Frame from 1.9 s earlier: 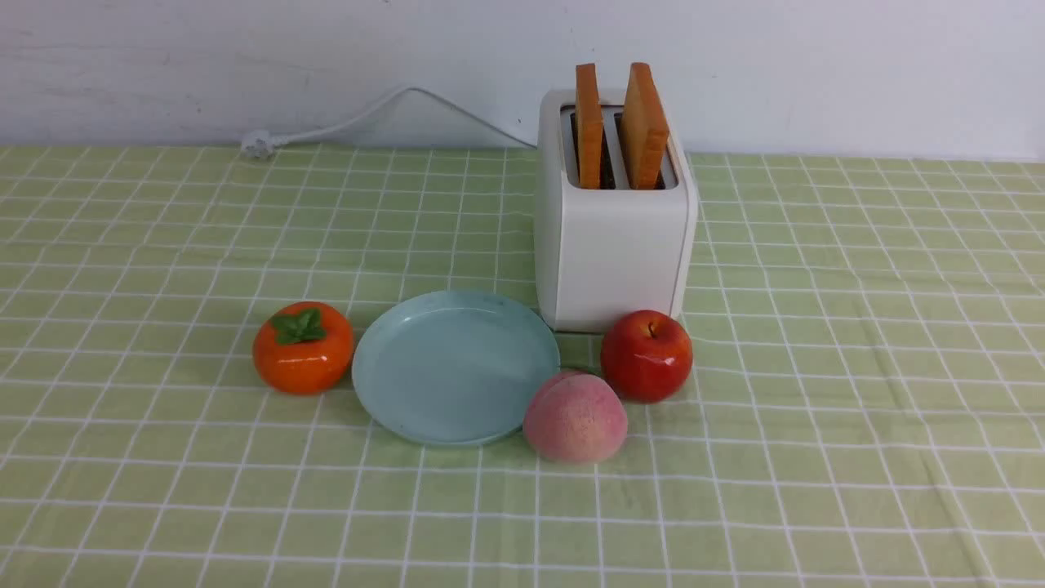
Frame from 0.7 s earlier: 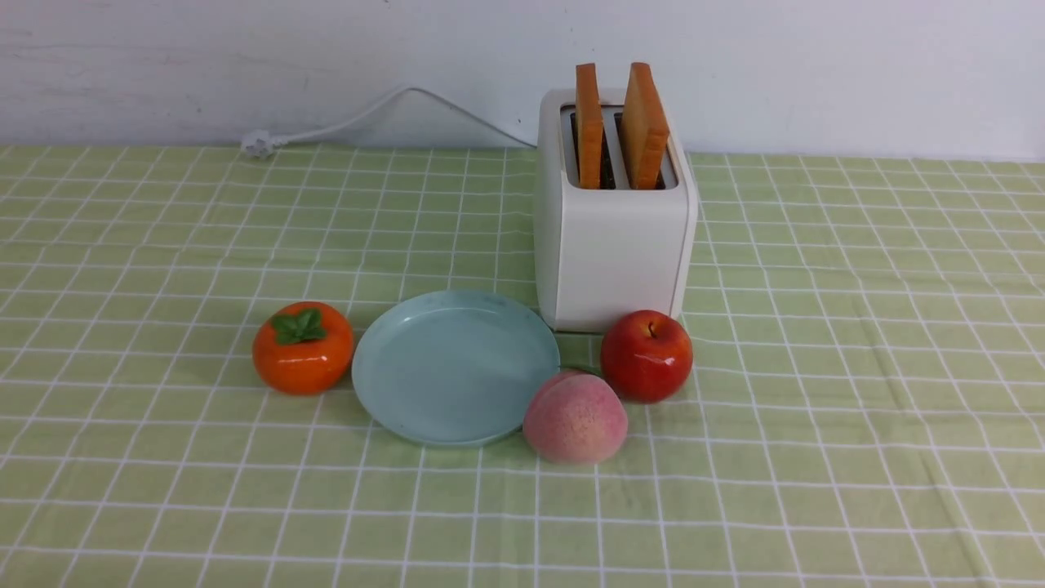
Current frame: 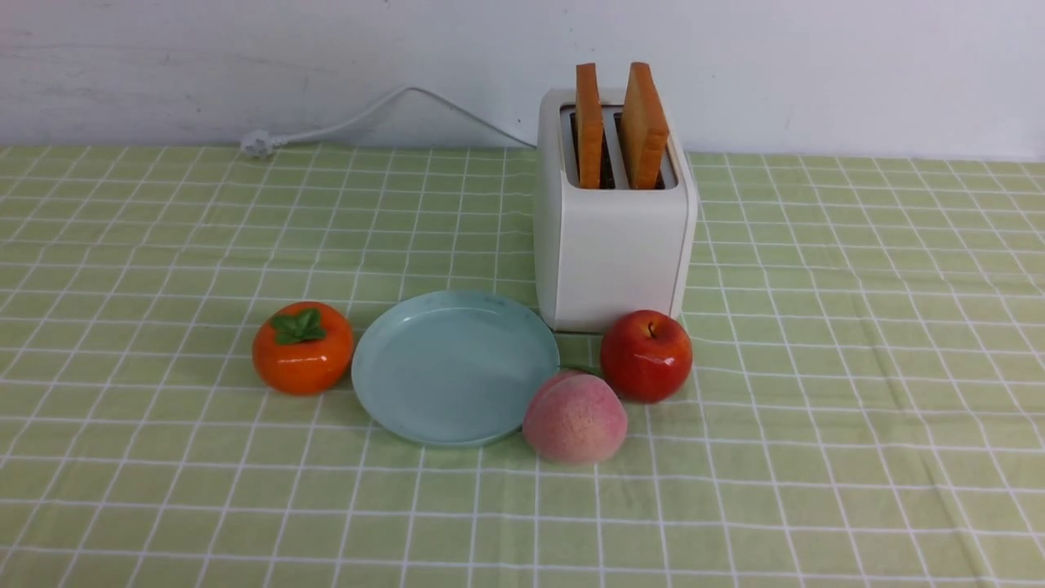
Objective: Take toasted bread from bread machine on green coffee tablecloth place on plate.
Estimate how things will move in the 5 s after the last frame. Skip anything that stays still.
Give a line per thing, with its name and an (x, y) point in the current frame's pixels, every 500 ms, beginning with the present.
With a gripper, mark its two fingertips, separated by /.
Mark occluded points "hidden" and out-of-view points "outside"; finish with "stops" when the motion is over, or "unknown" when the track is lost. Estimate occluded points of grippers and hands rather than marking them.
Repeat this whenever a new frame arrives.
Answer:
slice of toasted bread: (589, 132) (589, 132) (589, 132) (589, 132) (589, 132) (589, 131) (589, 126) (594, 54) (457, 170) (513, 315) (497, 306)
pink peach: (575, 418) (575, 418) (575, 418) (575, 418) (575, 418) (575, 418) (575, 418) (575, 418) (575, 418) (596, 415) (585, 430)
robot's left gripper: outside outside outside (411, 179)/(411, 179) (556, 169)/(609, 173) (579, 129)/(625, 132) (595, 123)/(608, 123) outside (449, 121)/(465, 121) (489, 287)/(501, 283) (483, 269)/(495, 265)

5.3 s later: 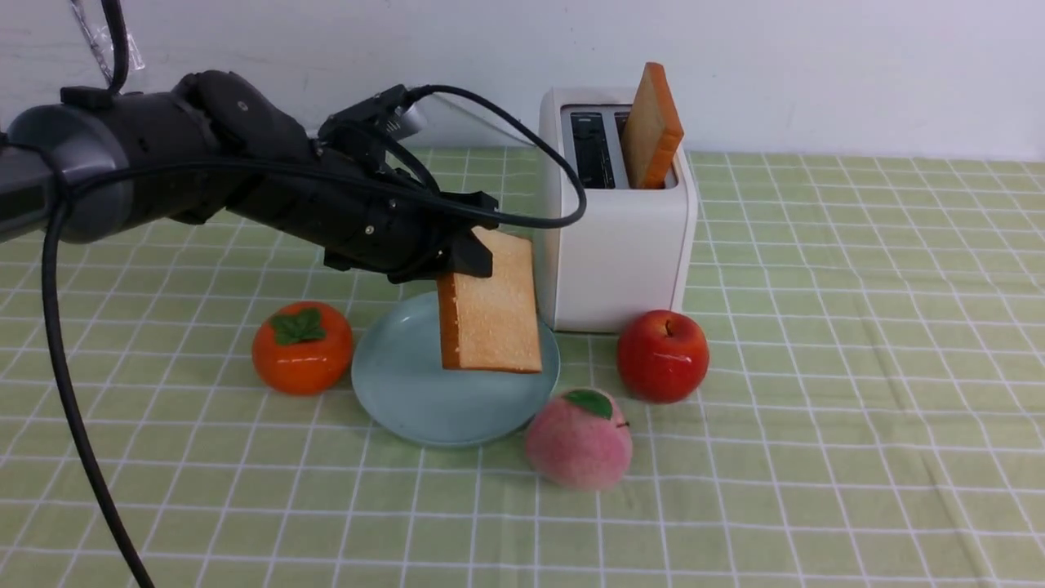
slice of toasted bread: (488, 301) (487, 330) (470, 340) (444, 375) stops
slice of toasted bread: (653, 131) (653, 131) (653, 131) (653, 131) (653, 131) (653, 131) (653, 131) (646, 89) (519, 177) (479, 255) (468, 314)
robot's left gripper: (475, 269)/(486, 266) (470, 302)/(482, 299) (408, 312)/(465, 301) (303, 217)/(326, 216) (99, 351)/(99, 351) (47, 527)/(47, 527) stops
robot's right gripper: outside outside outside outside (825, 199)/(832, 197) (655, 87)/(715, 83) (644, 134)/(685, 131) (657, 68)/(671, 68) (578, 62)/(590, 64) (440, 282)/(453, 283) (445, 296)/(493, 297)

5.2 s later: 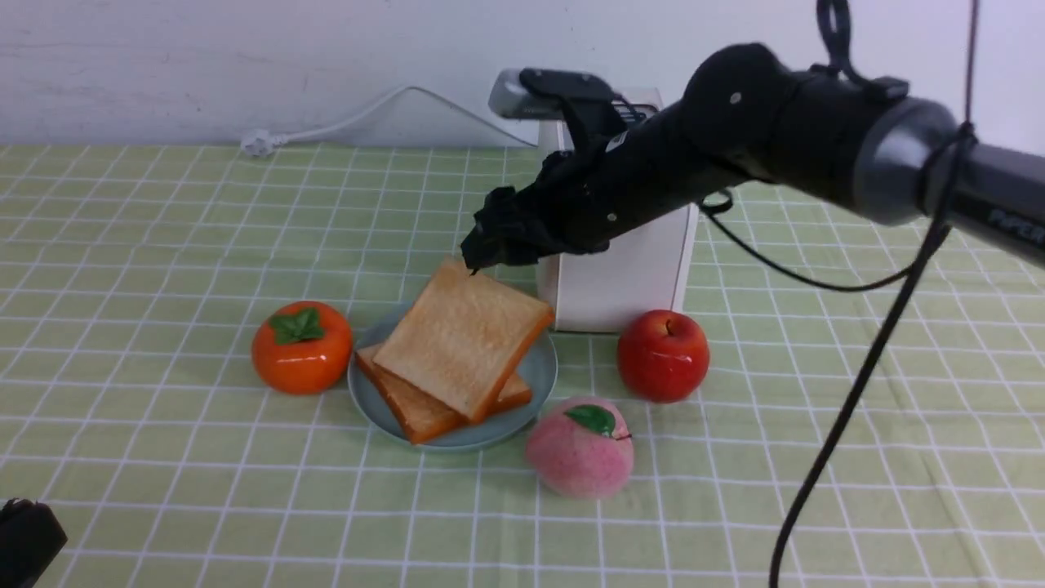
robot's left gripper: (43, 521)/(45, 522) (45, 524)/(48, 525) (49, 528)/(49, 528) (49, 528)/(49, 528) (49, 529)/(50, 529) (50, 531)/(52, 532) (49, 531)/(53, 532) (47, 530)/(53, 532) outside outside outside
robot's right gripper: (467, 255)/(516, 249) (720, 114)/(735, 110) outside outside outside outside stops

